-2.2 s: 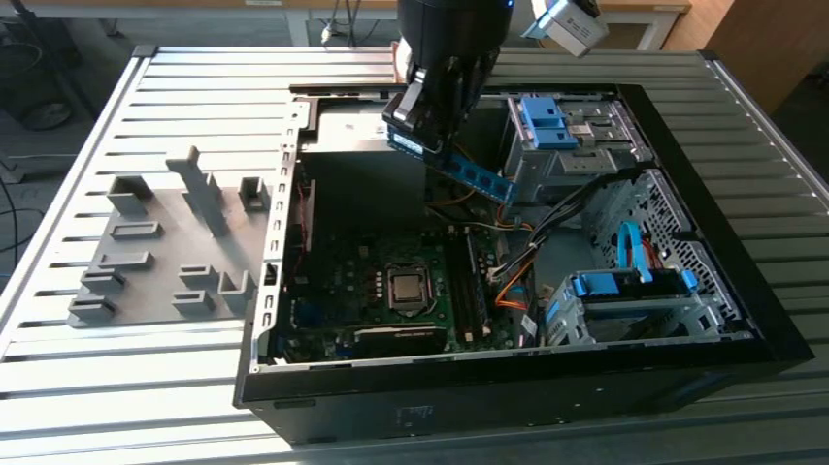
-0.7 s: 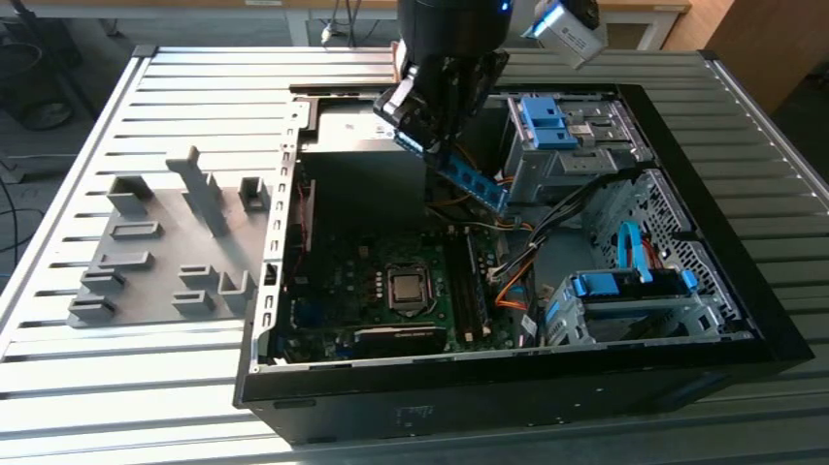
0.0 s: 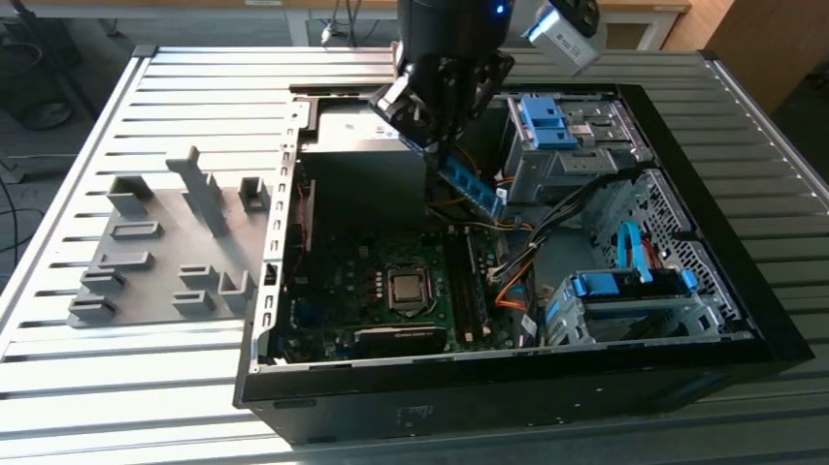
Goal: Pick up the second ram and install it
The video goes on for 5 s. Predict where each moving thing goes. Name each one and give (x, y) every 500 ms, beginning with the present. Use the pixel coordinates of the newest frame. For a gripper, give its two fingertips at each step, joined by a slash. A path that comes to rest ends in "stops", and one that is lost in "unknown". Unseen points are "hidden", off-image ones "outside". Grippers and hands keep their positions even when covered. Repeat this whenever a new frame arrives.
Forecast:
blue RAM stick: (449, 171) (448, 172) (447, 173) (446, 174) (445, 175) (445, 176) (445, 176) (446, 178) (454, 184) (462, 189) (469, 195)
gripper: (438, 166)/(434, 168) (438, 167)/(434, 168) (438, 167)/(434, 169) (438, 168)/(434, 169) (438, 169)/(434, 169) (438, 169)/(434, 170) (438, 170)/(434, 170) (446, 170)/(442, 170) (462, 172)/(458, 172) (467, 177)/(463, 177) (466, 183)/(462, 183)

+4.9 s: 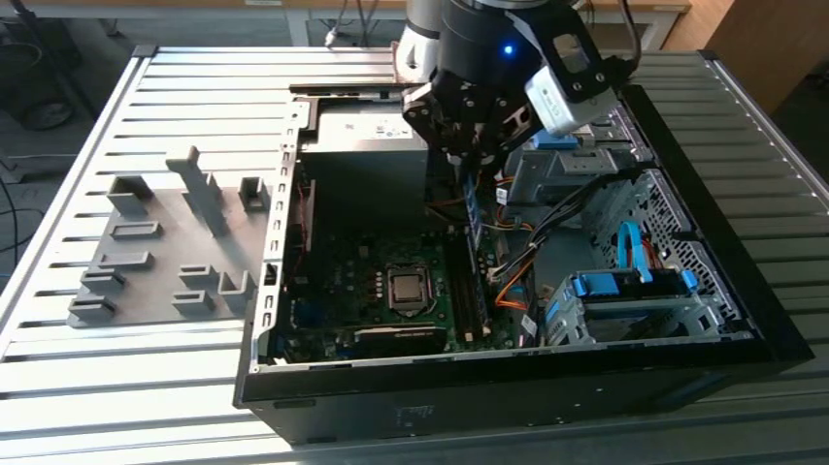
blue RAM stick: (469, 194) (468, 199) (468, 204) (467, 209) (467, 214) (466, 219) (466, 222) (466, 222) (466, 225) (466, 229) (466, 238)
gripper: (466, 182)/(462, 182) (465, 188)/(461, 188) (464, 194)/(460, 194) (463, 200)/(459, 200) (462, 205)/(458, 205) (462, 210)/(459, 210) (463, 212)/(459, 212) (463, 212)/(459, 212) (463, 212)/(459, 212) (462, 217)/(458, 217) (461, 223)/(457, 223)

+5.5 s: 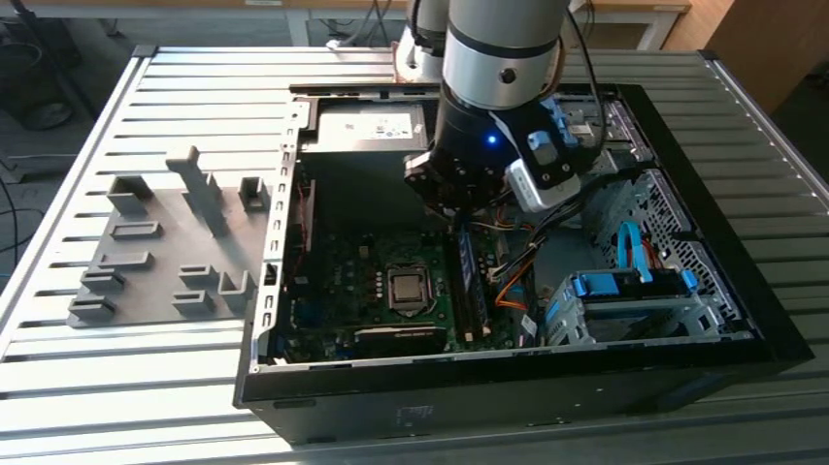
blue RAM stick: (465, 247) (465, 253) (465, 259) (465, 264) (464, 270) (464, 275) (464, 279) (464, 281) stops
gripper: (460, 228)/(457, 228) (460, 233)/(456, 233) (460, 238)/(456, 238) (459, 243)/(455, 243) (458, 248)/(455, 248) (458, 254)/(454, 254) (458, 256)/(454, 256) (458, 257)/(454, 257) (458, 262)/(454, 262) stops

